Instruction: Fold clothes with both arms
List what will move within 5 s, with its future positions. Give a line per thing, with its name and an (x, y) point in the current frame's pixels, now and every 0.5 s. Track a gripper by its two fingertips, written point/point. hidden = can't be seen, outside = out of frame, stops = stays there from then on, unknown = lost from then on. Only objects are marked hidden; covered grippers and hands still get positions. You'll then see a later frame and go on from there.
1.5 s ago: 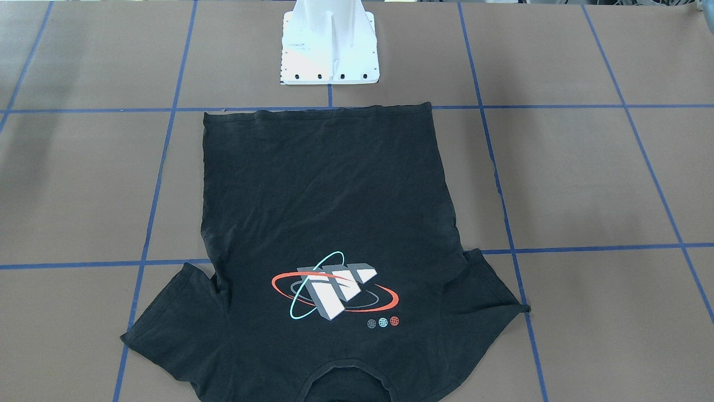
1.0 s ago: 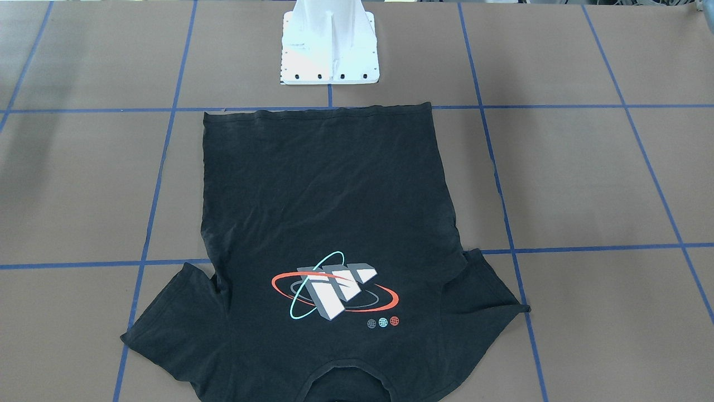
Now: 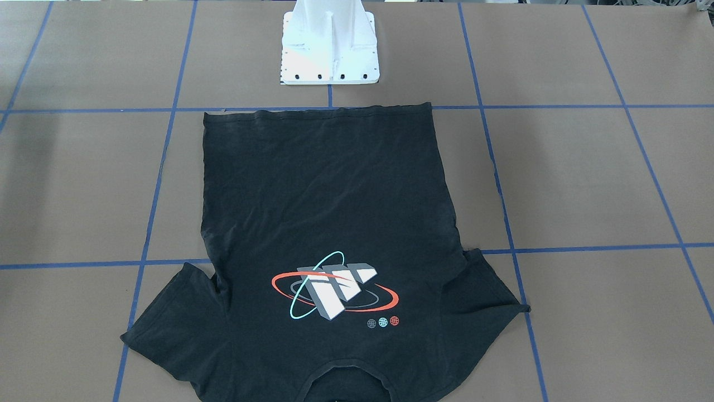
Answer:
robot's left gripper: outside outside/(683, 235) (677, 270)/(620, 240) (667, 269)/(611, 239) (659, 268)/(604, 238) (660, 270)/(605, 240) stops
robot's right gripper: outside outside (15, 283)/outside (88, 318)/(36, 330) (140, 326)/(94, 338) (149, 331)/(111, 340) (145, 334)/(120, 339) (134, 337)/(133, 337) (179, 329)/(178, 329) (262, 312)/(262, 312) (285, 304)/(285, 303)

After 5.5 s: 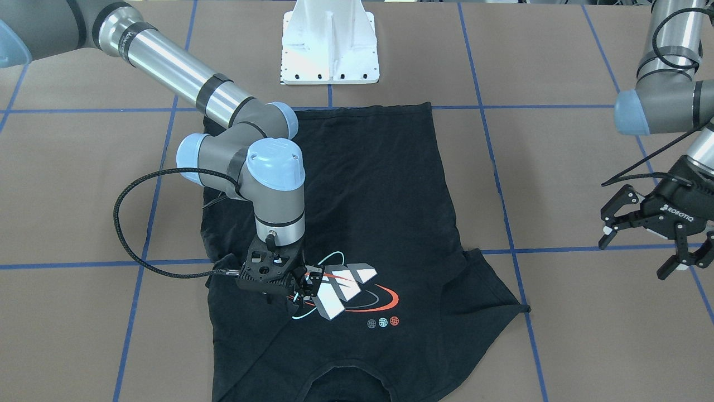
robot's left gripper: (657, 276)/(602, 248) (627, 312)/(575, 284) (574, 328)/(529, 300) (561, 328)/(521, 302) (549, 323)/(514, 300) (534, 317)/(507, 298) (524, 310)/(518, 306) (522, 307)/(521, 306) (515, 304)/(514, 303) (479, 305)/(478, 305) (415, 297)/(414, 297)
robot's right gripper: (300, 305)/(274, 301) (275, 306)/(227, 301) (202, 303)/(149, 306) (188, 303)/(133, 308) (186, 303)/(132, 308) (186, 304)/(132, 308) (188, 304)/(133, 308) stops

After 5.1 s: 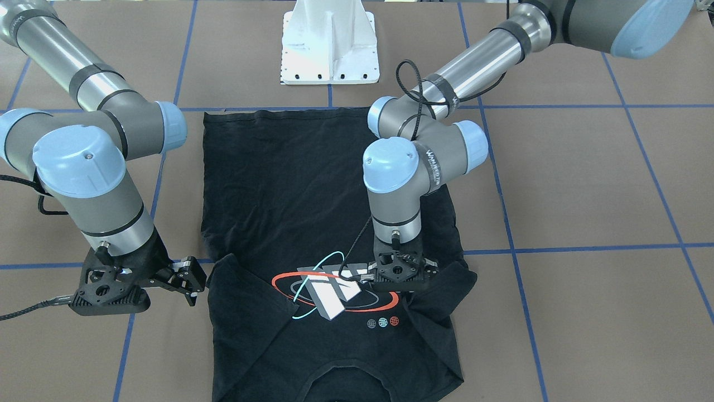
robot's left gripper: (408, 297)/(407, 297) (394, 304)/(393, 305) (391, 308)/(378, 310) (427, 285)/(381, 279) (467, 216)/(424, 203) (471, 167)/(432, 155) (451, 125)/(418, 118) (437, 109)/(411, 105) (433, 109)/(415, 107) (433, 111)/(417, 109) (427, 111)/(424, 110)
robot's right gripper: (192, 302)/(139, 305) (197, 299)/(145, 302) (201, 298)/(149, 301) (212, 285)/(161, 288) (220, 220)/(175, 221) (225, 142)/(185, 143) (218, 111)/(179, 111) stops

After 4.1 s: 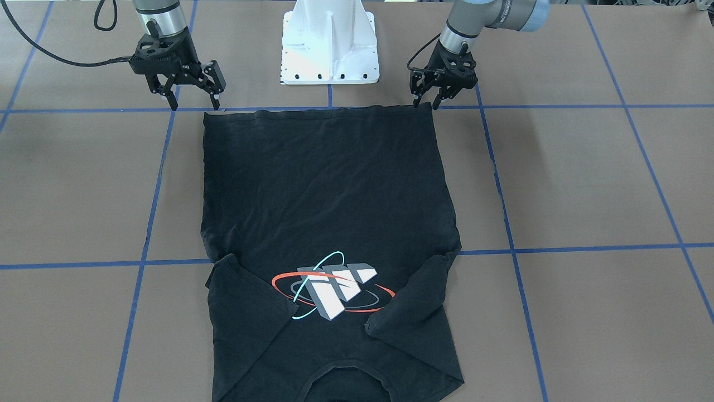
black printed T-shirt: (330, 261) (330, 261) (330, 261) (330, 261) (330, 261) (330, 261) (330, 261) (329, 260) (327, 226) (324, 185) (324, 201)
robot's left gripper: (433, 109)/(415, 107) (433, 111)/(418, 109) (426, 110)/(425, 110) (425, 109)/(424, 108) (423, 109)/(423, 108) (423, 109)/(423, 109) (424, 109)/(423, 109) (422, 107)/(422, 106) (426, 75)/(425, 75) (432, 22)/(432, 22) (425, 38)/(425, 37)
robot's right gripper: (217, 109)/(178, 110) (216, 110)/(178, 110) (214, 110)/(175, 111) (213, 112)/(176, 111) (219, 118)/(190, 117) (218, 120)/(197, 119) (215, 118)/(203, 118) (204, 116)/(203, 116) (203, 83)/(202, 83) (201, 21)/(200, 21) (190, 37)/(189, 37)

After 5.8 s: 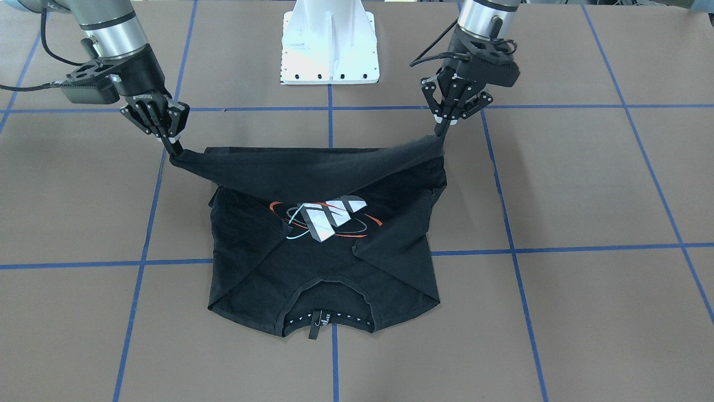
robot's left gripper: (440, 136)/(439, 135) (461, 166)/(460, 166) (461, 239)/(460, 239) (466, 281)/(465, 281) (470, 290)/(469, 290) (472, 292)/(465, 291) (493, 262)/(449, 251) (486, 206)/(446, 193) (468, 185)/(433, 175) (448, 177)/(425, 170) (434, 172)/(431, 171)
robot's right gripper: (178, 154)/(178, 154) (185, 198)/(184, 197) (187, 233)/(186, 233) (181, 255)/(180, 255) (174, 267)/(174, 266) (169, 271)/(165, 269) (183, 269)/(143, 259) (188, 258)/(143, 249) (189, 256)/(145, 248) stops

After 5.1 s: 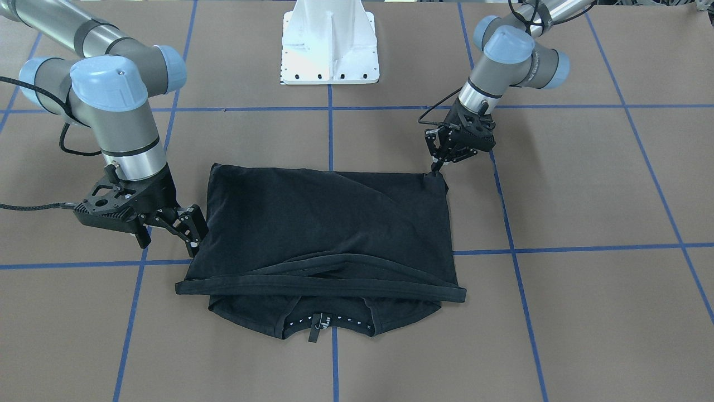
black printed T-shirt: (327, 248) (360, 262) (392, 276) (418, 287) stops
robot's left gripper: (435, 171)/(434, 171) (483, 199)/(483, 199) (555, 278)/(555, 278) (569, 349)/(569, 349) (586, 338)/(552, 327) (593, 319)/(544, 302) stops
robot's right gripper: (194, 254)/(150, 246) (205, 248)/(161, 241) (213, 243)/(169, 237) (219, 239)/(176, 233) (254, 234)/(212, 229) (299, 245)/(263, 237) (310, 233)/(283, 228) (312, 227)/(291, 223) (310, 229)/(292, 225) (305, 227)/(305, 227) (300, 225)/(300, 225)

